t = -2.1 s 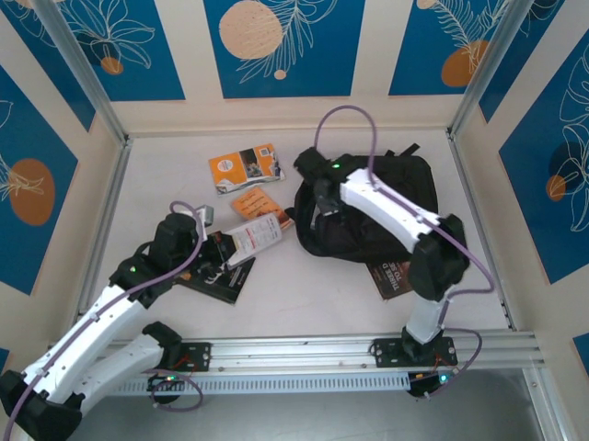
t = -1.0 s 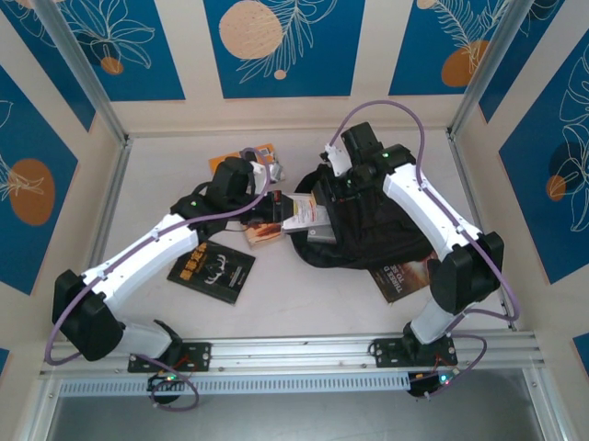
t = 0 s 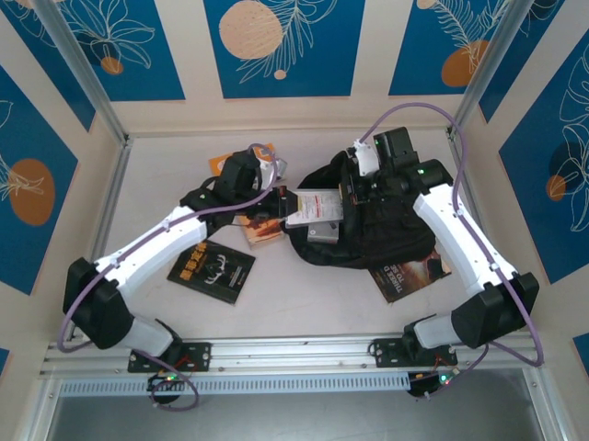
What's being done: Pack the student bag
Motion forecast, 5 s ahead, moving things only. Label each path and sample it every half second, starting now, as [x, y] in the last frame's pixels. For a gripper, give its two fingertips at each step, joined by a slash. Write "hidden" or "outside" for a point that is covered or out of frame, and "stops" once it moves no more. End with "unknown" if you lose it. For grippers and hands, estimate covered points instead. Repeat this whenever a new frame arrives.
black backpack: [364, 213] [363, 214] [363, 214] [363, 214] [364, 213] [364, 211] [360, 197] [360, 199] [359, 199] stops
clear pencil case with white label: [314, 208] [335, 211] hidden hidden hidden hidden hidden hidden hidden hidden hidden
left gripper: [302, 202]/[301, 208] [321, 204]/[320, 209] [341, 206]/[341, 212] [349, 202]/[345, 219] [336, 191]/[327, 214] [298, 215]/[297, 221] [266, 221]/[265, 227] [265, 227]/[264, 233] [269, 228]/[268, 234] stops
right gripper: [341, 189]/[341, 196] [344, 189]/[345, 196] [343, 186]/[344, 193] [343, 182]/[343, 189] [344, 182]/[345, 188] [351, 171]/[352, 177] [350, 151]/[351, 157] [335, 164]/[336, 177] [389, 236]/[394, 246] [381, 255]/[390, 262] [366, 256]/[377, 264]

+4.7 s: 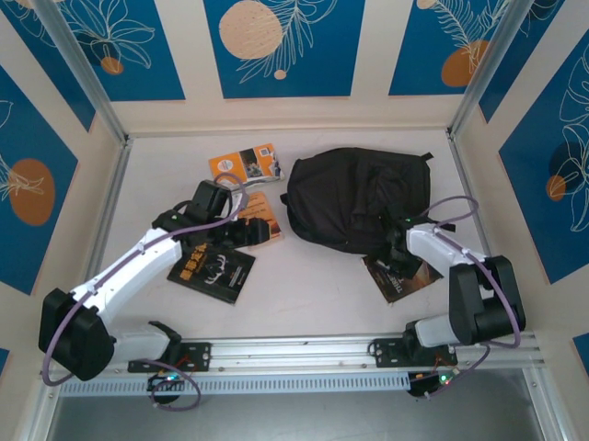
black backpack: [359, 199] [354, 193] [353, 189] [353, 187] [355, 183] [357, 176] stops
brown Three Days to See book: [408, 270] [394, 262] [391, 260] [391, 260] [390, 259] [390, 259] [389, 259] [389, 259] [379, 259] [354, 259] [328, 259]
left gripper: [271, 229]/[270, 235] [271, 229]/[270, 235] [276, 233]/[275, 240] [307, 238]/[305, 244] [347, 238]/[345, 244] [355, 240]/[352, 246] [337, 246]/[334, 252] [325, 247]/[322, 253] [315, 246]/[313, 253] [307, 247]/[305, 253] [298, 247]/[296, 254]
right gripper: [377, 262]/[388, 268] [358, 252]/[369, 261] [319, 259]/[324, 268] [349, 244]/[354, 253] [394, 237]/[401, 245] [409, 224]/[416, 232] [407, 246]/[415, 260] [406, 250]/[415, 266] [397, 251]/[407, 266] [378, 253]/[385, 266] [358, 255]/[364, 266]

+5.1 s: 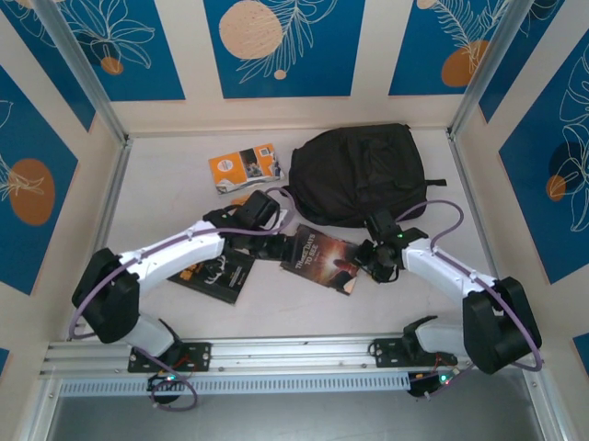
brown Three Days to See book: [323, 259] [323, 259] [323, 260] [320, 262] [315, 262] [309, 263] [305, 260] [309, 239] [308, 210] [299, 197] [277, 198]
left gripper: [296, 247]/[294, 254] [298, 266]/[296, 272] [303, 269]/[301, 275] [305, 265]/[302, 272] [301, 263]/[298, 269] [297, 261]/[295, 266] [295, 257]/[293, 263] [292, 236]/[283, 246] [289, 217]/[271, 236] [290, 205]/[279, 220] [267, 213]/[264, 220]
right gripper: [354, 255]/[360, 266] [339, 233]/[346, 243] [335, 233]/[345, 242] [332, 243]/[344, 252] [326, 250]/[339, 258] [321, 255]/[334, 263] [320, 254]/[329, 261] [325, 239]/[330, 246] [321, 216]/[326, 224] [310, 205]/[314, 216] [313, 201]/[319, 216]

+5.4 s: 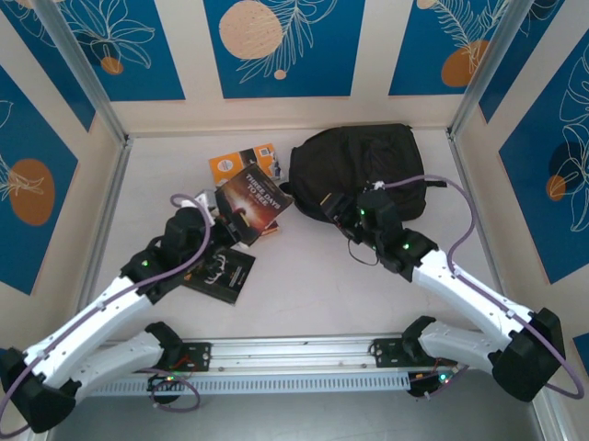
black backpack: [358, 175] [358, 175] [358, 175] [358, 175] [359, 181] [362, 194] [363, 204] [352, 218] [352, 219] [369, 225] [374, 228]
brown Three Days to See book: [250, 204] [234, 236] [232, 241] [231, 244] [233, 244] [264, 230] [298, 218] [332, 208] hidden hidden hidden
left gripper: [241, 227]/[240, 233] [233, 251]/[232, 258] [232, 255]/[231, 262] [232, 258]/[231, 265] [233, 257]/[232, 264] [254, 243]/[253, 249] [284, 223]/[283, 230] [312, 212]/[310, 220] [341, 213]/[337, 227] [359, 212]/[346, 233] [326, 216]/[321, 229]
right gripper: [322, 200]/[329, 215] [298, 182]/[301, 192] [280, 186]/[291, 190] [288, 188]/[294, 191] [310, 187]/[314, 192] [329, 200]/[331, 205] [330, 200]/[333, 206] [331, 198]/[334, 203] [333, 197]/[336, 202] [348, 200]/[351, 205] [340, 210]/[343, 216]

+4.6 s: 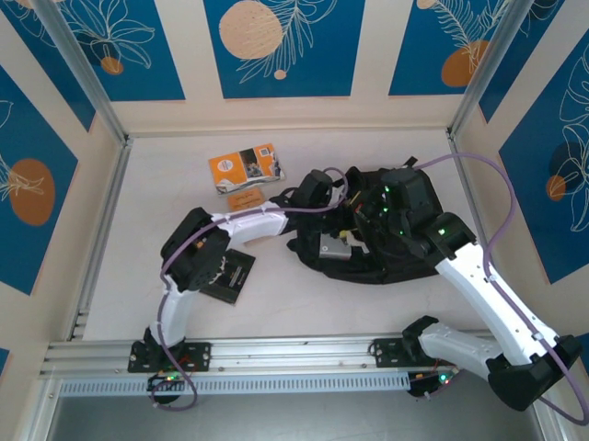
black book with white antlers: [212, 269] [212, 269] [212, 269] [212, 269] [214, 270] [232, 274] [256, 281] [257, 282] stops
left gripper: [363, 211]/[348, 234] [317, 217]/[314, 227] [266, 225]/[261, 235] [213, 234]/[203, 247] [195, 240]/[184, 254] [215, 241]/[203, 256] [235, 241]/[223, 255] [231, 252]/[220, 264] [242, 272]/[223, 287] [249, 284]/[225, 301] [248, 280]/[226, 297]
right gripper: [352, 200]/[354, 206] [337, 213]/[341, 219] [323, 224]/[326, 232] [308, 235]/[311, 245] [295, 246]/[297, 256] [276, 250]/[279, 259] [258, 247]/[263, 257] [257, 250]/[264, 261] [255, 254]/[266, 262] [255, 259]/[268, 264] [260, 265]/[271, 269]

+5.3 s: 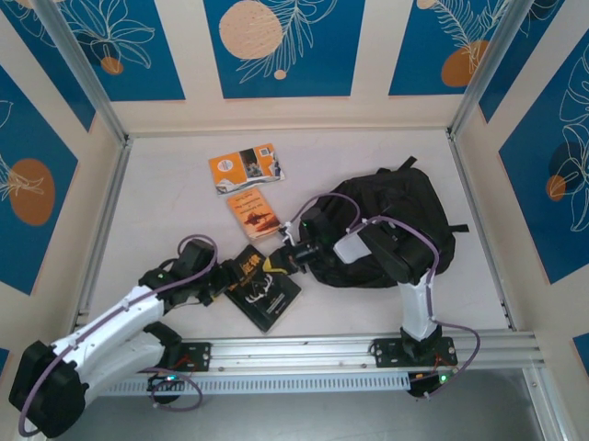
black book with white antlers: [258, 287] [263, 280] [264, 266] [264, 259] [265, 259] [264, 261] [261, 261] [260, 258] [266, 257] [270, 257] [273, 257]
left gripper: [245, 273]/[226, 290] [246, 265]/[229, 284] [244, 258]/[231, 274] [245, 255]/[235, 268] [243, 251]/[236, 265] [252, 251]/[244, 269] [256, 251]/[249, 264] [257, 249]/[253, 257] [260, 249]/[255, 257] [265, 249]/[260, 257] [268, 249]/[263, 256]
right gripper: [263, 267]/[274, 273] [268, 261]/[277, 266] [272, 246]/[279, 250] [273, 238]/[280, 243] [275, 241]/[281, 246] [274, 243]/[282, 249] [271, 247]/[289, 264] [269, 249]/[283, 263] [276, 250]/[286, 257] [286, 249]/[298, 259] [294, 248]/[306, 261]

